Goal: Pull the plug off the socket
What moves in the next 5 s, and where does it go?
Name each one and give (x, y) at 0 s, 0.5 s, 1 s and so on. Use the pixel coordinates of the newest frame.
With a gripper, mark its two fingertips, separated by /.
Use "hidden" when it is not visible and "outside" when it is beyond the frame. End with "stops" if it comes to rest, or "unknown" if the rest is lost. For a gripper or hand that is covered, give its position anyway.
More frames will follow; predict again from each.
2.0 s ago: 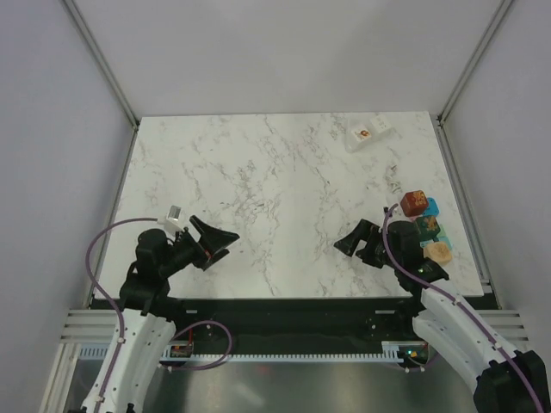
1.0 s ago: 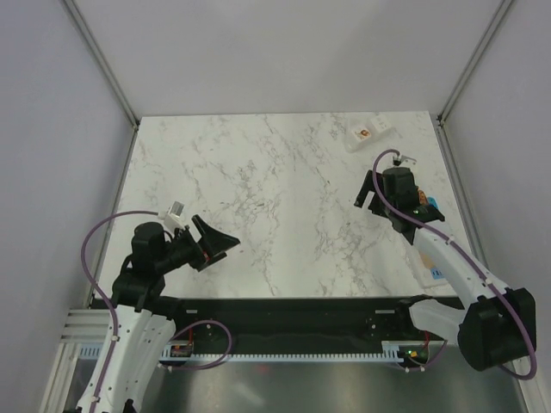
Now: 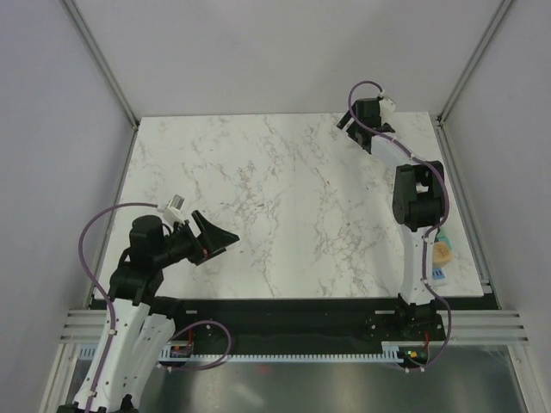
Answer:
white triangular socket: (365, 135) (365, 135) (365, 135) hidden hidden hidden (300, 244) hidden (300, 244) hidden hidden
robot's left gripper: (225, 246)/(237, 236) (224, 246)/(237, 236) (224, 246)/(236, 237) (224, 246)/(236, 237) (227, 242)/(238, 233) (231, 247)/(243, 241) (250, 250)/(266, 247) (290, 251)/(320, 261) (291, 245)/(319, 258) (289, 243)/(316, 255) (282, 244)/(301, 251)
robot's right gripper: (346, 125)/(366, 139) (348, 131)/(368, 144) (352, 126)/(372, 138) (346, 136)/(366, 143) (317, 188)/(340, 190) (290, 244)/(312, 240) (293, 242)/(320, 238) (336, 229)/(363, 236) (332, 243)/(357, 248) (330, 245)/(354, 249) (324, 247)/(345, 252)

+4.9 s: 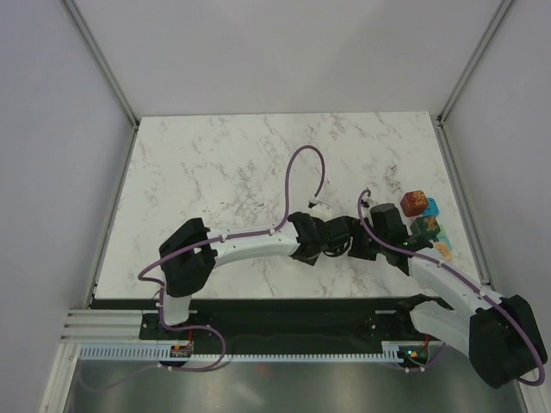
robot's left gripper: (284, 245)/(302, 253) (270, 245)/(289, 251) (276, 246)/(295, 251) (278, 245)/(297, 250) (281, 245)/(300, 250) (283, 245)/(302, 250) (283, 245)/(302, 250) (283, 244)/(302, 249) (279, 244)/(298, 249) (274, 245)/(293, 250) (268, 247)/(288, 254)
robot's right gripper: (325, 248)/(347, 253) (316, 244)/(331, 250) (303, 246)/(315, 251) (307, 241)/(316, 248) (309, 247)/(319, 254) (309, 251)/(318, 260) (303, 250)/(311, 262) (301, 244)/(307, 256) (295, 248)/(298, 255) (289, 248)/(292, 253) (284, 248)/(288, 252)

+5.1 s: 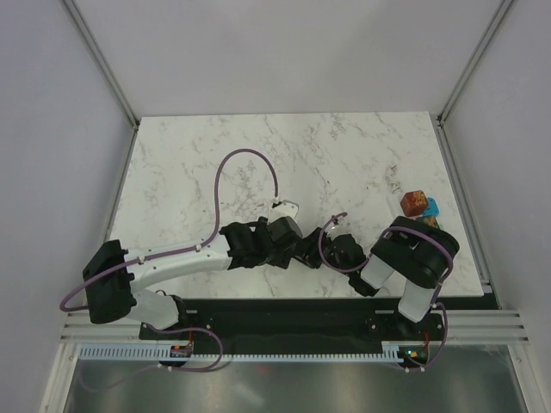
white cube plug with orange picture: hidden hidden hidden hidden hidden hidden (210, 221) (198, 227) (181, 221) (170, 219) (170, 219)
robot's left gripper: (268, 248)/(287, 255) (266, 250)/(286, 257) (267, 251)/(286, 258) (263, 248)/(282, 252) (277, 236)/(296, 244) (253, 220)/(274, 224) (198, 220)/(219, 216) (188, 224)/(208, 221) (168, 220)/(187, 218) (156, 220)/(174, 216) (154, 223)/(176, 218)
robot's right gripper: (284, 248)/(288, 252) (283, 251)/(287, 254) (284, 251)/(288, 255) (284, 248)/(288, 251) (289, 252)/(293, 255) (291, 252)/(293, 253) (291, 253)/(292, 253) (291, 253)/(292, 253) (290, 253)/(290, 253) (290, 253)/(290, 253) (295, 258)/(295, 258)

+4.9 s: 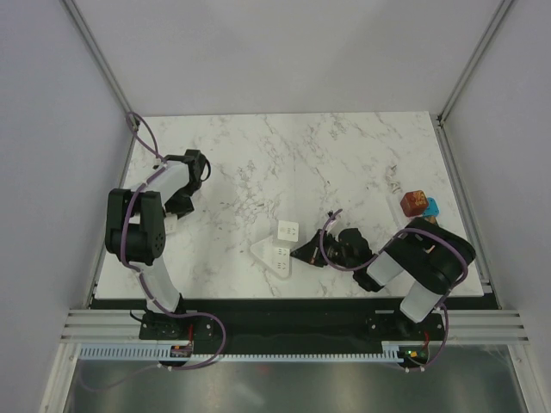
white triangular socket: (275, 255) (275, 255) (275, 255) (275, 255) (275, 255) (275, 255) (274, 253) (281, 249) (285, 247) (285, 248) (289, 242)
robot's left gripper: (156, 223)/(174, 218) (153, 223)/(179, 217) (159, 211)/(187, 200) (230, 207)/(261, 205) (275, 223)/(305, 231) (272, 231)/(299, 240) (276, 232)/(295, 237) (276, 223)/(297, 226) (282, 226)/(303, 229) (282, 227)/(303, 232) (287, 218)/(309, 222)
robot's right gripper: (291, 254)/(291, 254) (298, 261)/(298, 261) (302, 260)/(302, 260) (311, 253)/(315, 253) (321, 251)/(329, 253) (321, 253)/(329, 254) (306, 254)/(321, 257) (290, 253)/(300, 254) (292, 250)/(295, 251) (291, 251)/(293, 253) (296, 244)/(300, 247)

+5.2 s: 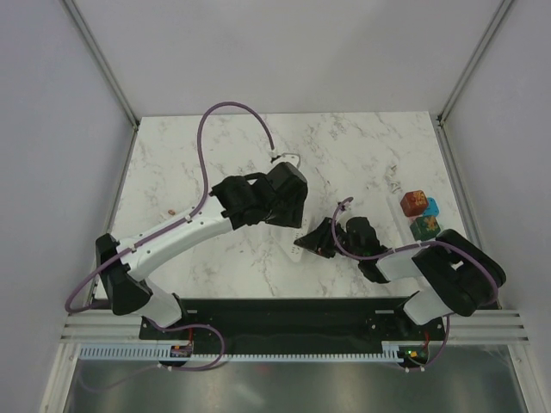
white triangular socket: (292, 238) (294, 237) (295, 237) (295, 237) (295, 237) (295, 237) (295, 237) (294, 234) (288, 181) (287, 145) (286, 138)
plain white cube plug: hidden (226, 214) (215, 218) (196, 226) (191, 237) stops
robot's left gripper: (277, 214)/(299, 217) (217, 214)/(238, 209) (202, 220)/(219, 212) (186, 230)/(201, 221) (183, 240)/(198, 232) (181, 241)/(197, 234) (178, 241)/(199, 231) (179, 234)/(206, 219) (207, 213)/(235, 201) (222, 213)/(246, 208) (228, 215)/(251, 213)
robot's right gripper: (297, 242)/(301, 245) (298, 243)/(303, 245) (299, 244)/(304, 245) (300, 244)/(305, 245) (300, 244)/(305, 245) (300, 244)/(306, 246) (300, 244)/(305, 246) (298, 241)/(303, 242) (286, 189)/(291, 192) (284, 148)/(288, 151) (280, 136)/(293, 147)

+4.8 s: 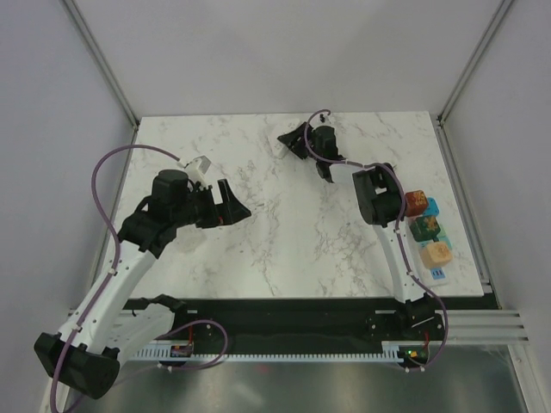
long white power strip with colourful plugs: (424, 237) (424, 237) (424, 237) (424, 237) (420, 236) (415, 233) (409, 231) (373, 222) (368, 228) stops
robot's left gripper: (226, 215)/(249, 212) (231, 218)/(253, 218) (232, 225)/(254, 225) (238, 227)/(258, 226) (239, 227)/(259, 228) (239, 227)/(259, 228) (242, 233)/(262, 233) (252, 242)/(273, 243) (274, 242)/(296, 246) (323, 226)/(323, 226) (361, 236)/(361, 236)
robot's right gripper: (281, 139)/(288, 145) (292, 142)/(312, 151) (367, 151)/(393, 162) (405, 178)/(435, 186) (403, 193)/(432, 200) (402, 201)/(425, 206) (392, 195)/(415, 201) (360, 183)/(380, 195) (351, 191)/(376, 202) (360, 204)/(387, 213) (368, 216)/(394, 225)

